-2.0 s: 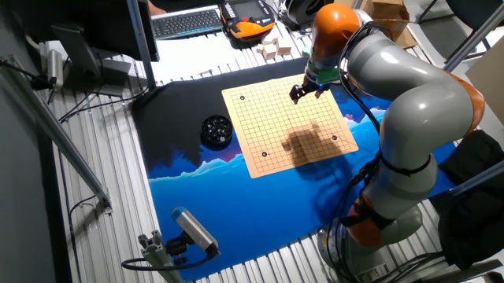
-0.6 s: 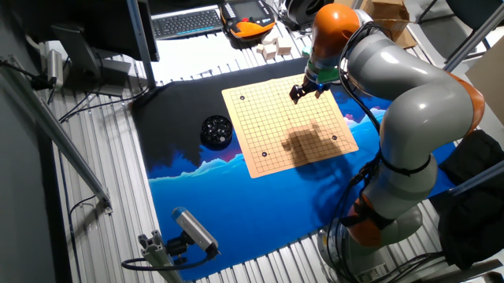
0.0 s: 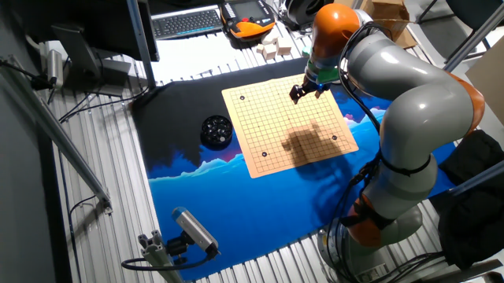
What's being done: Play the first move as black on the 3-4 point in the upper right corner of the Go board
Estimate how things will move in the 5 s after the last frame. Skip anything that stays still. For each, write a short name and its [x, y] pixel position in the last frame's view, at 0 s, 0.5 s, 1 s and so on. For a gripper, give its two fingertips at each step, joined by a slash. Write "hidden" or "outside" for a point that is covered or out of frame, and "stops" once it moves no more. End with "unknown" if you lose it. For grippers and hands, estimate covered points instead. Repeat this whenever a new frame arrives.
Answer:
gripper: [294, 102]/[314, 97] [294, 102]/[314, 97] [297, 102]/[311, 99] [301, 102]/[307, 101] [304, 102]/[304, 102] [303, 102]/[303, 102] [304, 102]/[304, 102] [296, 98]/[296, 98] [283, 100]/[283, 100] [272, 110]/[272, 110] [260, 113]/[260, 113]

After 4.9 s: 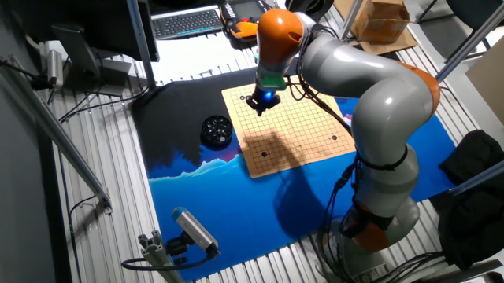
gripper: [260, 113]/[260, 113] [259, 114]/[259, 114] [249, 113]/[249, 113] [232, 116]/[235, 116] [224, 117]/[226, 117] [223, 117]/[223, 117] [223, 117]/[223, 117] [217, 118]/[220, 119] [213, 120]/[215, 121] [213, 123]/[217, 124] [212, 126]/[219, 127]

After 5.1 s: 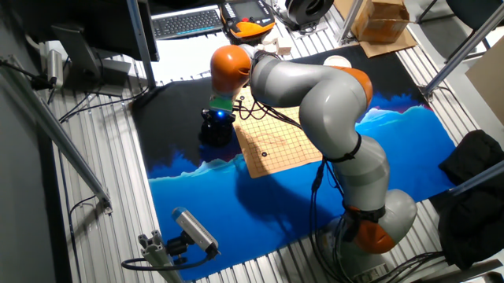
black Go stone: [216, 132] [216, 132] [217, 130] [218, 126] [223, 120] [232, 112] [243, 108] [243, 108] [243, 108] [244, 106] [250, 102]
gripper: [212, 126]/[219, 127] [214, 128]/[216, 128] [214, 127]/[216, 127] [217, 124]/[218, 124] [222, 118]/[223, 118] [231, 110]/[232, 110] [242, 106]/[243, 106] [243, 106]/[244, 106] [243, 106]/[244, 106] [243, 106]/[244, 106] [248, 96]/[249, 96]

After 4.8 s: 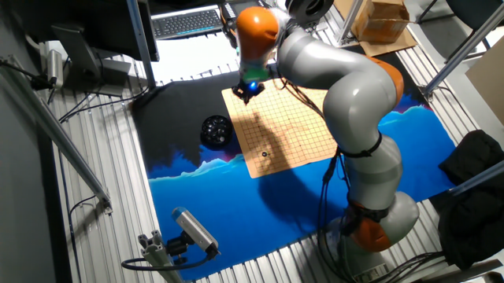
black Go stone: [246, 105] [258, 98] [266, 94] [270, 93] [270, 93] [274, 87] [283, 78] [290, 74] [294, 72] stops
gripper: [245, 102]/[246, 102] [256, 93]/[256, 92] [267, 91]/[268, 91] [269, 90]/[270, 90] [269, 90]/[270, 90] [273, 85]/[274, 85] [281, 75]/[281, 74] [291, 70]/[292, 70] stops

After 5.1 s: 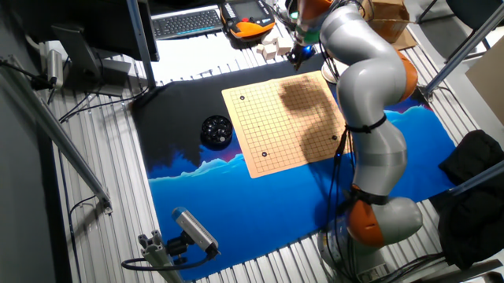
black Go stone: [297, 70] [306, 62] [308, 64] [308, 69] [309, 72] [308, 72] [308, 72] [309, 72] [313, 72] [317, 74] [316, 76]
gripper: [294, 67]/[295, 67] [304, 59]/[305, 59] [306, 61]/[307, 61] [306, 67]/[306, 67] [306, 70]/[307, 70] [306, 70]/[307, 70] [306, 70]/[307, 70] [306, 70]/[307, 70] [311, 70]/[312, 70] stops

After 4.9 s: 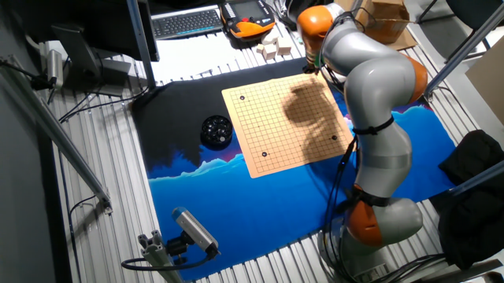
black Go stone: [317, 75] [316, 77] [317, 77] [317, 77] [316, 78] [316, 79] [315, 82] [314, 83] stops
gripper: [314, 72]/[314, 72] [313, 74]/[314, 74] [313, 75]/[314, 74] [313, 74]/[314, 74] [313, 74]/[314, 74] [313, 77]/[314, 77] [311, 81]/[312, 80] stops

